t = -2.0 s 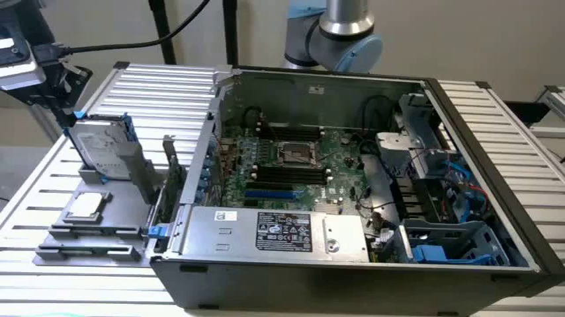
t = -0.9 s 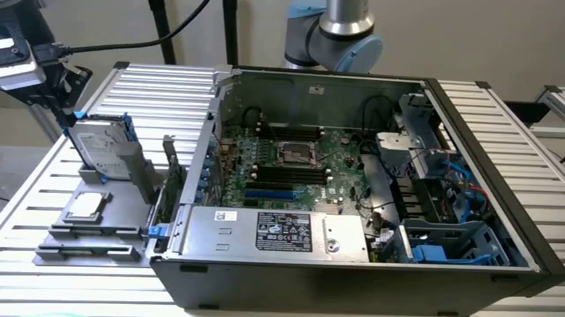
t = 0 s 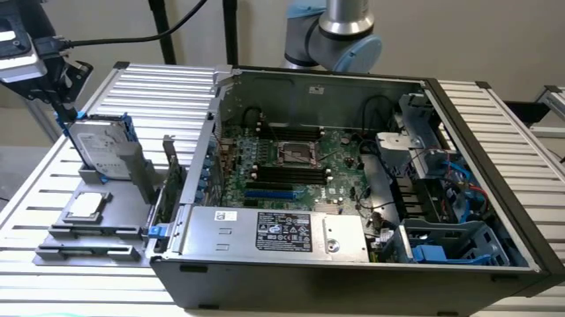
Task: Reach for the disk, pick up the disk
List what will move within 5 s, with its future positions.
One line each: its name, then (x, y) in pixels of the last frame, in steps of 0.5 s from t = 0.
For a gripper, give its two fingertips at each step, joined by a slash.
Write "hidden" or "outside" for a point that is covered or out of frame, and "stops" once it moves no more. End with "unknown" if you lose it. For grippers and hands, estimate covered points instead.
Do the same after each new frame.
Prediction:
black robot gripper: (67, 122)/(73, 119) (67, 116)/(73, 114) (67, 112)/(73, 109) stops

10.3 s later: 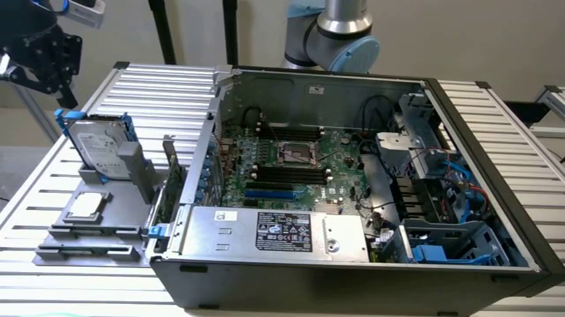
black robot gripper: (69, 108)/(74, 106) (69, 108)/(74, 105) (69, 108)/(74, 105) (70, 108)/(74, 105) (66, 111)/(75, 102) (63, 115)/(77, 100) (62, 118)/(79, 100) (65, 122)/(81, 104) (67, 127)/(83, 108) (70, 131)/(86, 113) (72, 135)/(88, 117)

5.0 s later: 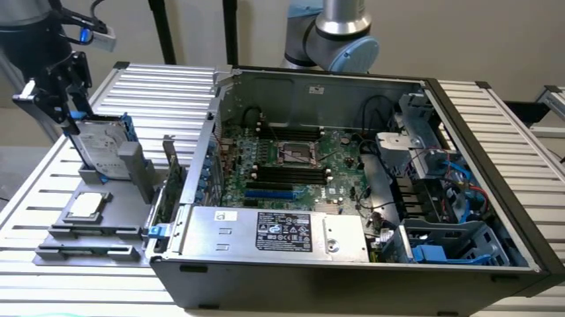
black robot gripper: (72, 135)/(88, 117) (74, 137)/(89, 119) (75, 139)/(90, 122) (76, 140)/(91, 123) (77, 140)/(90, 125) (79, 139)/(88, 127) stops

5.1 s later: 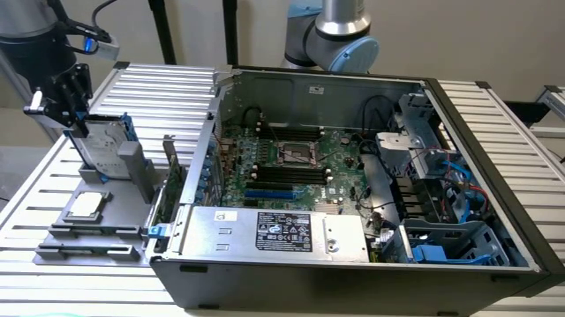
hard disk in blue caddy: (105, 147) (104, 144) (101, 137) (98, 128) (96, 117) (95, 106) (93, 95) (92, 85) (98, 71) (109, 57) (123, 49)
black robot gripper: (80, 137)/(87, 129) (79, 134)/(85, 126) (74, 127)/(82, 118) (69, 117)/(77, 108) (67, 105)/(75, 96) (64, 92)/(72, 84) (62, 79)/(70, 71) (60, 67)/(68, 59) (66, 52)/(74, 45) (76, 38)/(83, 31) (90, 29)/(97, 22)

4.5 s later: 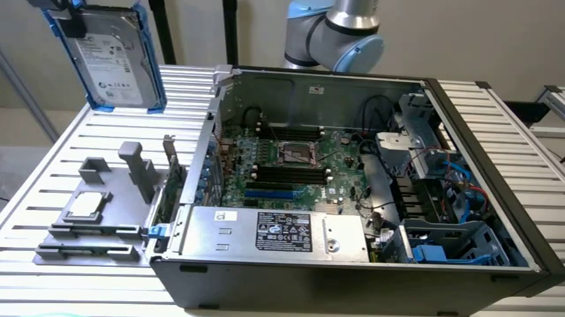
hard disk in blue caddy: (109, 57) (123, 49) (140, 43) (157, 40) (174, 38) (191, 37) (208, 38) (226, 40) (244, 42) (262, 45) (281, 48)
black robot gripper: (76, 38)/(83, 31) (90, 29)/(97, 22) (108, 23)/(113, 16) (125, 19)/(131, 12) (143, 17)/(148, 9) (161, 15)/(166, 8) (180, 16)/(184, 9) (199, 17)/(202, 10) (218, 19)/(220, 12) (238, 22)/(240, 15) (258, 25)/(259, 17)

